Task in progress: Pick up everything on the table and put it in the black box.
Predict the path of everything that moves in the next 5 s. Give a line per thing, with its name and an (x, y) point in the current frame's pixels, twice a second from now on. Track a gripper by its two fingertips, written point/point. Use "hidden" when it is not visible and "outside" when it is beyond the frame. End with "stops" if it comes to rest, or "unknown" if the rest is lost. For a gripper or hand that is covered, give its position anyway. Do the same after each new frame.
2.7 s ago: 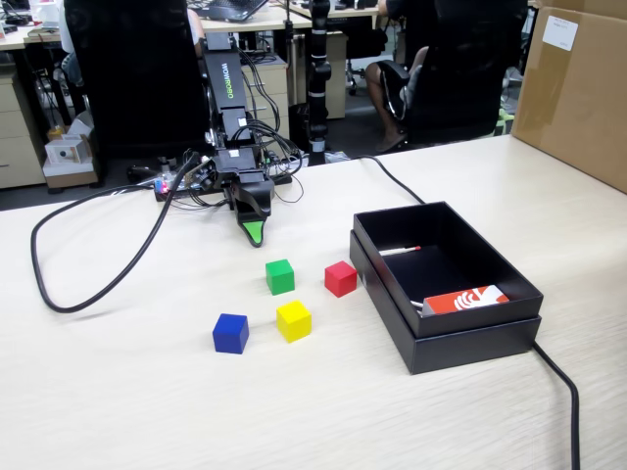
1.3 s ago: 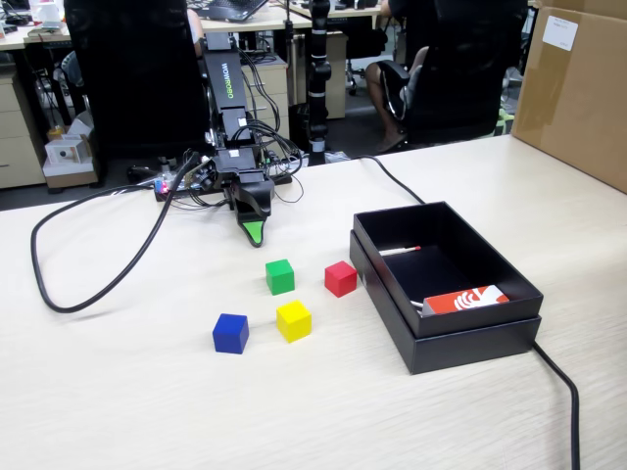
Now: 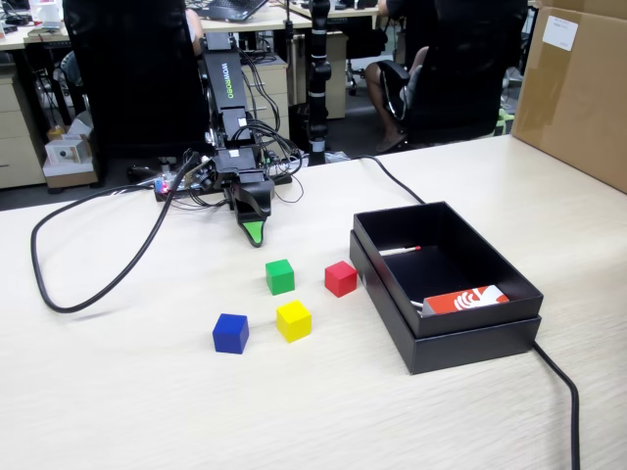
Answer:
green cube: (280, 277) (280, 277) (280, 277) (280, 277) (280, 277) (280, 277) (280, 277) (280, 277) (280, 277) (280, 277) (316, 243)
black robot gripper: (257, 245)/(264, 218) (257, 245)/(264, 218) (257, 245)/(264, 218) (257, 245)/(264, 218) (257, 245)/(264, 218) (257, 245)/(264, 218) (257, 245)/(264, 218) (259, 245)/(266, 218) (262, 245)/(268, 217) (256, 242)/(266, 227) (298, 223)/(312, 214)

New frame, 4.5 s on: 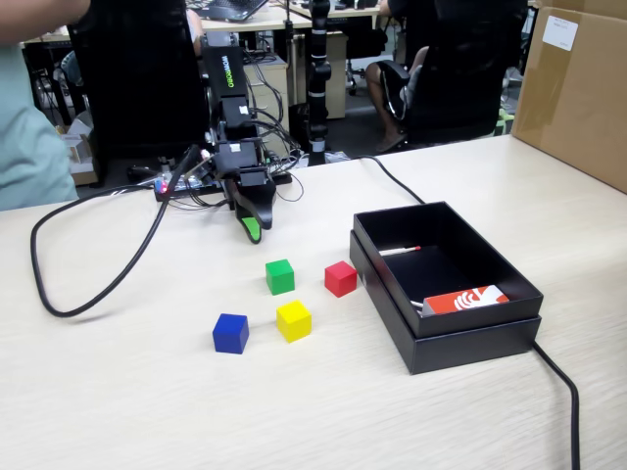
green cube: (280, 277) (316, 243) (352, 209) (383, 193) (400, 252) (404, 264) stops
red cube: (341, 279) (341, 279) (341, 279) (341, 279) (341, 279) (341, 279) (341, 279) (339, 270) (336, 260) (380, 189) (406, 233)
black robot gripper: (256, 242)/(266, 227) (298, 223)/(312, 214) (340, 204)/(358, 201) (377, 199)/(397, 201) (392, 248)/(411, 255) (353, 218)/(375, 219) (323, 242)/(345, 255) (323, 254)/(341, 269) (329, 258)/(340, 273) (370, 197)/(389, 200) (396, 231)/(419, 238)

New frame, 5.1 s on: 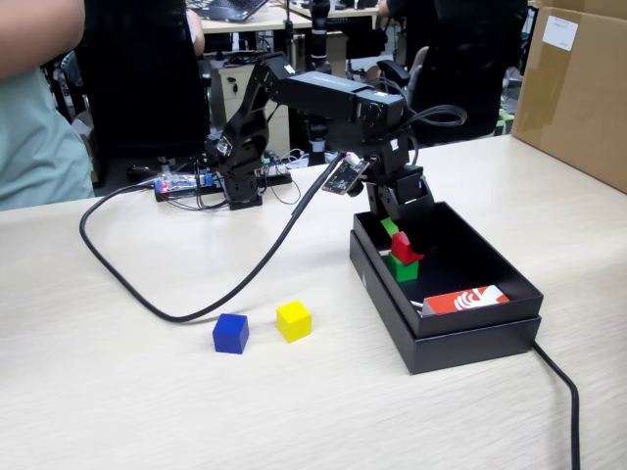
yellow cube: (294, 321) (294, 321) (294, 321) (294, 321) (364, 235) (391, 225) (397, 254) (404, 283) stops
blue cube: (231, 333) (231, 333) (231, 333) (231, 333) (231, 333) (231, 333) (231, 333) (231, 333) (231, 333) (231, 333) (242, 308)
black robot gripper: (398, 242)/(421, 252) (364, 211)/(391, 208) (287, 261)/(305, 276) (289, 311)/(304, 336) (353, 237)/(374, 246) (378, 222)/(401, 225) (383, 236)/(406, 240) (389, 251)/(410, 256) (288, 239)/(289, 245) (235, 289)/(224, 310) (242, 296)/(236, 320)

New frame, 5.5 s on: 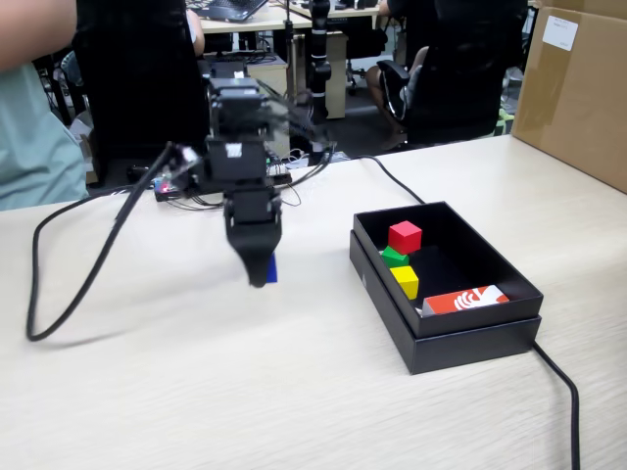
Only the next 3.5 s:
blue cube: (261, 265) (308, 262) (355, 259) (403, 256) stops
black robot gripper: (258, 269)/(258, 286) (288, 244)/(297, 251) (319, 219)/(337, 217) (350, 194)/(376, 182) (290, 206)/(305, 189) (244, 218)/(250, 197) (252, 230)/(258, 207) (259, 242)/(265, 216)

